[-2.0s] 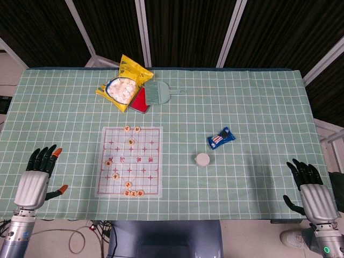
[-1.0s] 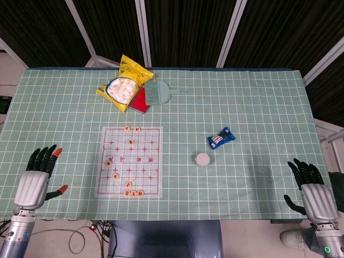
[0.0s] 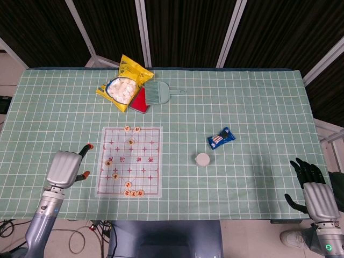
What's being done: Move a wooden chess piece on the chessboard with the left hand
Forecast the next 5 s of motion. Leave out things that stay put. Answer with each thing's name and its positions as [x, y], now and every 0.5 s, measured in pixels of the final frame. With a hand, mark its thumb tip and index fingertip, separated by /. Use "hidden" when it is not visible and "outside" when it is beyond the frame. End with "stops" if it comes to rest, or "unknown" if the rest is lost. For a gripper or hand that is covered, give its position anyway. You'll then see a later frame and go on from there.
left robot hand: [89, 172]/[92, 147] [101, 177]/[106, 155] [108, 183]/[114, 163] [115, 185]/[121, 165] [124, 190]/[130, 172] [131, 196]/[138, 178] [135, 199]/[141, 181] [136, 200]/[142, 182] [137, 200]/[143, 183] [138, 200]/[144, 184] [140, 199]/[145, 186]

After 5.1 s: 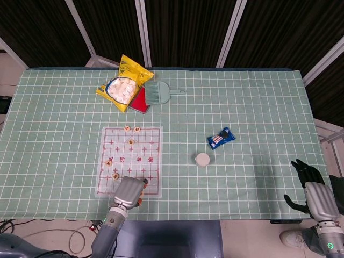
round wooden chess piece: [140, 193] [140, 193] [140, 193] [141, 192] [140, 185] [135, 180] [128, 177] stops
left robot hand: [141, 199]/[145, 187] [140, 199]/[144, 187] [141, 198]/[144, 189] [142, 196]/[145, 188] [141, 190]/[144, 182] [137, 185]/[139, 177] [129, 182]/[131, 174] [131, 181]/[132, 173] [130, 181]/[132, 173] [129, 180]/[131, 173] [130, 178]/[132, 169]

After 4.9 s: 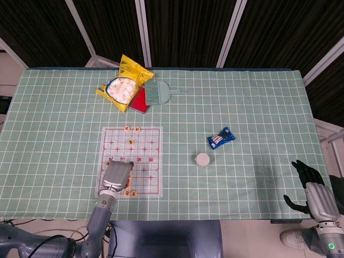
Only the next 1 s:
left robot hand: [129, 180]/[131, 170] [132, 174]/[134, 162] [106, 172]/[104, 137]

